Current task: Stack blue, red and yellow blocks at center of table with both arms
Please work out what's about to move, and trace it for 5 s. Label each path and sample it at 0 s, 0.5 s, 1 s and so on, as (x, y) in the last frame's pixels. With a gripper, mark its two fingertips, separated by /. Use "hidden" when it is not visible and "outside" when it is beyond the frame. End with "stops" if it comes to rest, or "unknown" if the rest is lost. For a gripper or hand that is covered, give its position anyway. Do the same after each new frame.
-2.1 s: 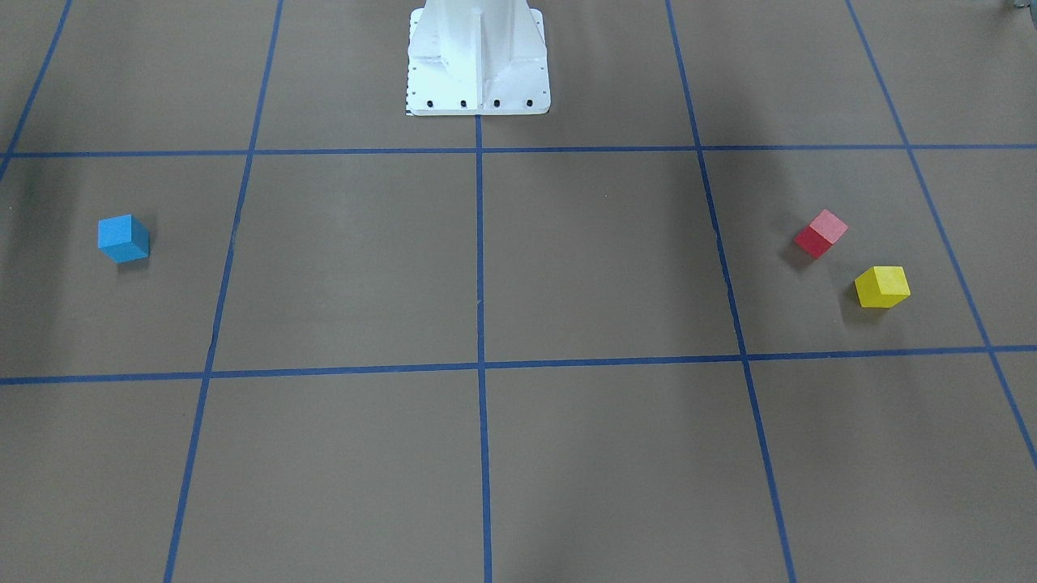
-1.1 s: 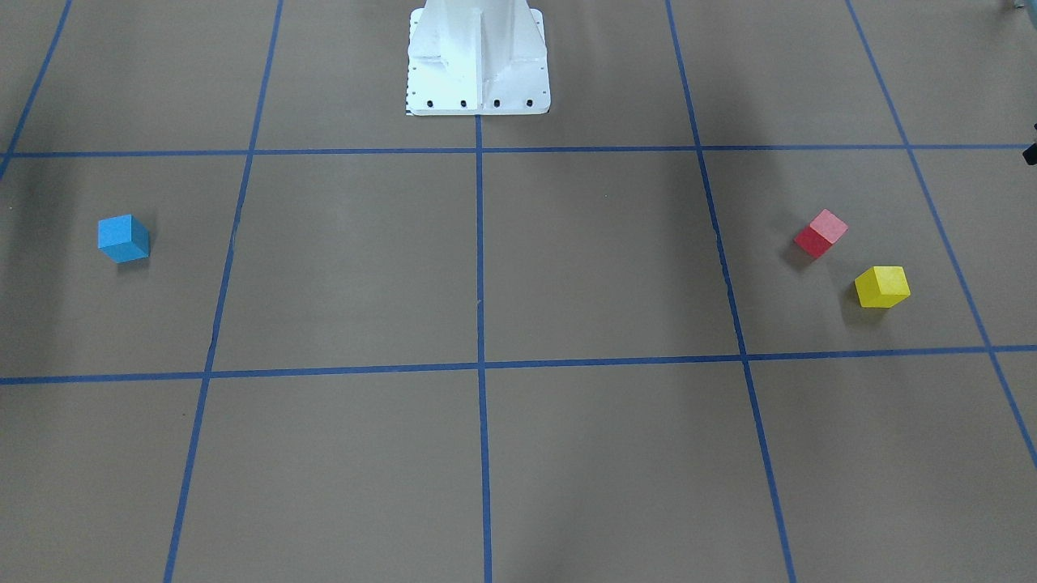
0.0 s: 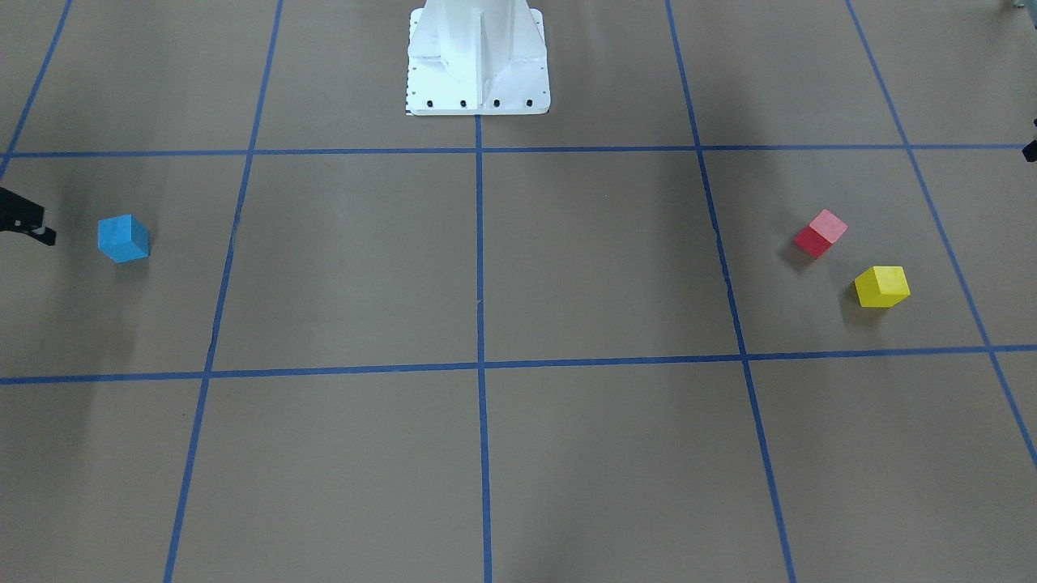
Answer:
blue block: (123, 238) (123, 238) (123, 238) (123, 238) (123, 238) (189, 253) (330, 271) (426, 281) (467, 285) (480, 287) (482, 287)
robot's right gripper: (49, 243)/outside (132, 223)/(72, 233) (144, 220)/(86, 231) (148, 231)/(92, 241) (140, 239)/(107, 244) (189, 248)/(157, 253) (348, 267)/(317, 268) (470, 282)/(438, 281) (492, 282)/(461, 281) (497, 284)/(466, 282) (501, 283)/(470, 283)

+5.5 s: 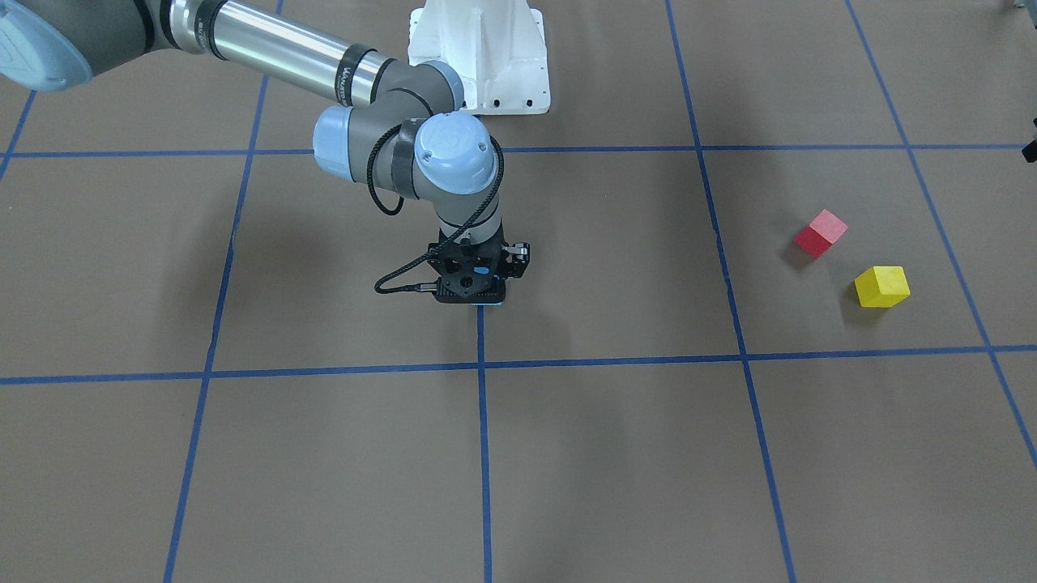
red block: (820, 233) (820, 233) (820, 233) (820, 233) (820, 233) (820, 233) (820, 233) (816, 237) (810, 240) (790, 239) (689, 248)
robot's left gripper: outside/(1031, 156) outside/(1031, 156) outside/(1031, 156) outside/(1031, 156) outside/(1026, 160) (974, 207)/(921, 215) (870, 219)/(831, 241) (841, 220)/(805, 245) (836, 229)/(807, 249) (817, 233)/(796, 247) (696, 245)/(668, 256)
robot's right gripper: (501, 283)/(470, 283) (498, 283)/(467, 283) (497, 283)/(465, 283) (507, 280)/(458, 281) (512, 275)/(454, 277) (422, 250)/(361, 252) (327, 246)/(265, 249) (315, 249)/(253, 251) (314, 251)/(252, 252) (314, 249)/(252, 251) (259, 257)/(194, 260)

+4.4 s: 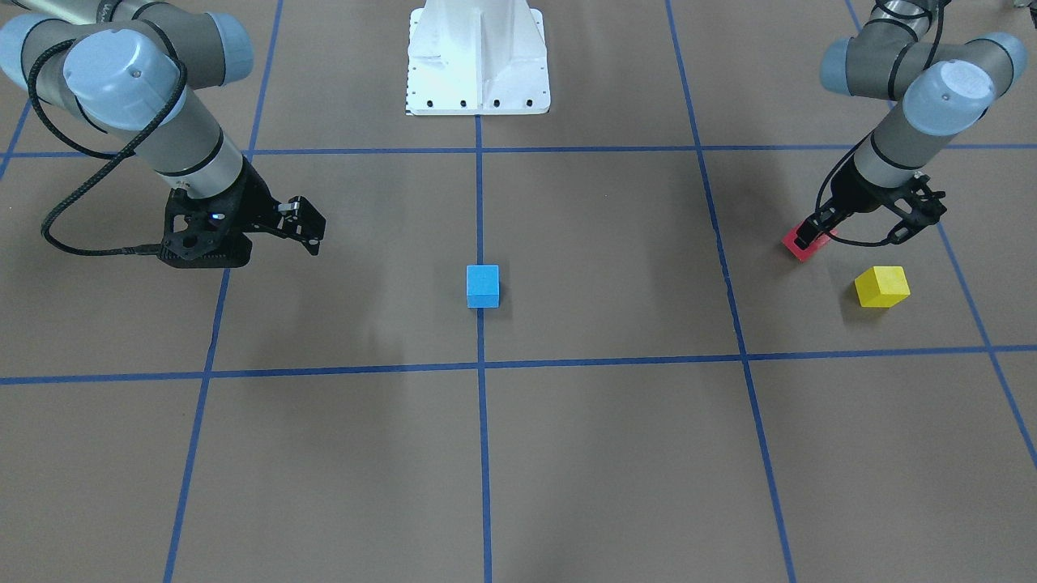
red block: (805, 238) (704, 246) (603, 255) (507, 262) (499, 264) (490, 265) (483, 266) stops
robot's left gripper: (823, 233)/(802, 247) (720, 247)/(693, 259) (597, 241)/(562, 248) (525, 263)/(488, 266) (510, 275)/(475, 277) (506, 274)/(471, 274) stops
robot's right gripper: (314, 250)/(252, 252) (276, 255)/(212, 258) (149, 261)/(80, 269) (106, 262)/(37, 270) stops

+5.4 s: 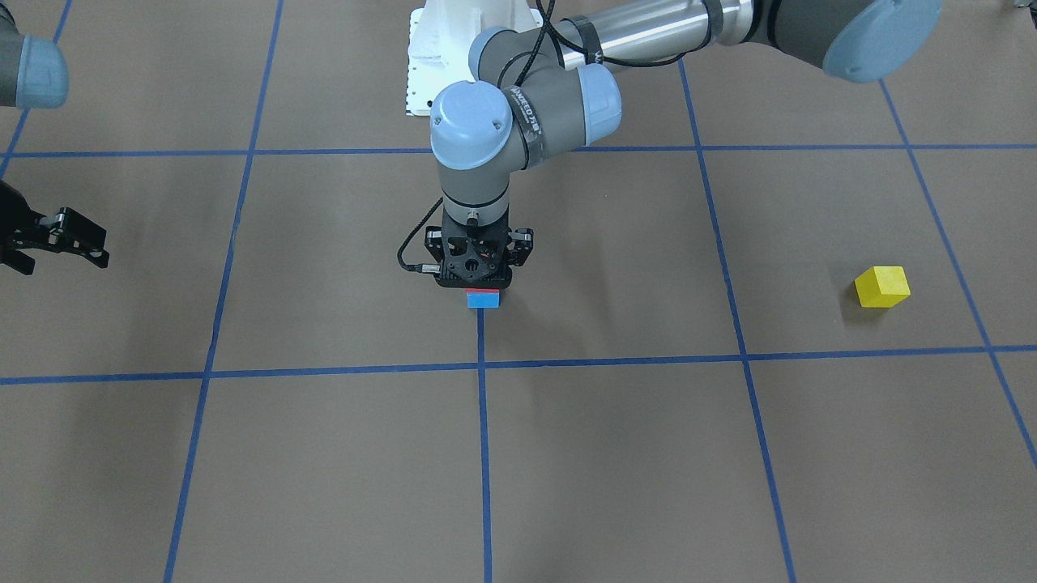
robot's left gripper: (500, 277)/(465, 276) (500, 277)/(466, 276) (500, 277)/(465, 276) (511, 273)/(452, 271) (519, 266)/(457, 263) (665, 262)/(599, 254) (888, 301)/(819, 285) (977, 318)/(910, 305) (964, 301)/(903, 294) (944, 289)/(889, 289) (924, 283)/(872, 284)

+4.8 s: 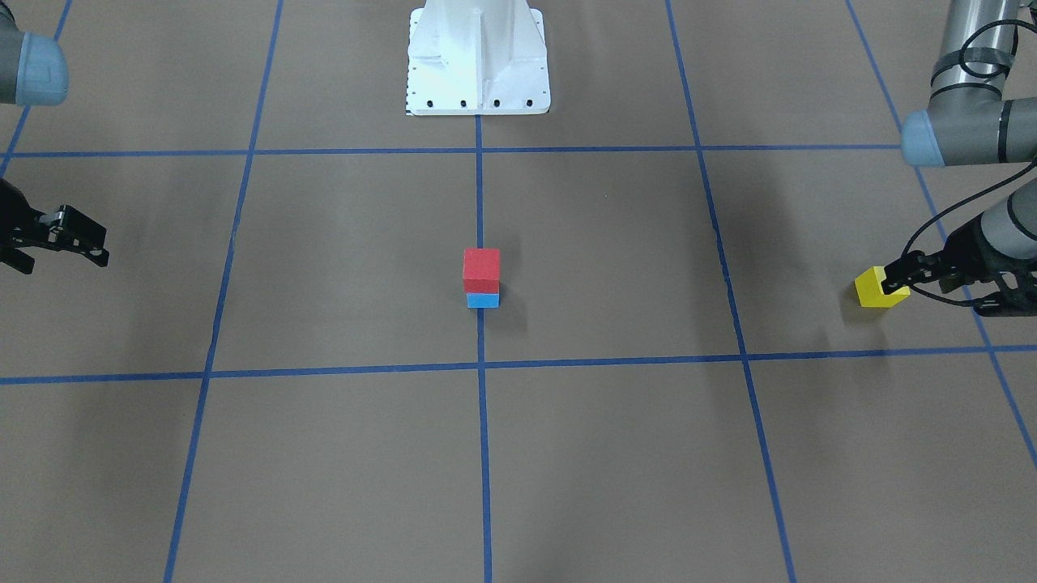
yellow block: (881, 287) (871, 289) (860, 291) (812, 287) (685, 268) (558, 249) (479, 240) (481, 248) (482, 255) stops
robot's left gripper: (935, 283)/(882, 284) (906, 284)/(855, 285) (876, 289)/(845, 289) (783, 305)/(751, 304) (590, 265)/(555, 266) (507, 230)/(471, 231) (494, 236)/(458, 236) (499, 245)/(463, 245) (500, 253)/(464, 254) stops

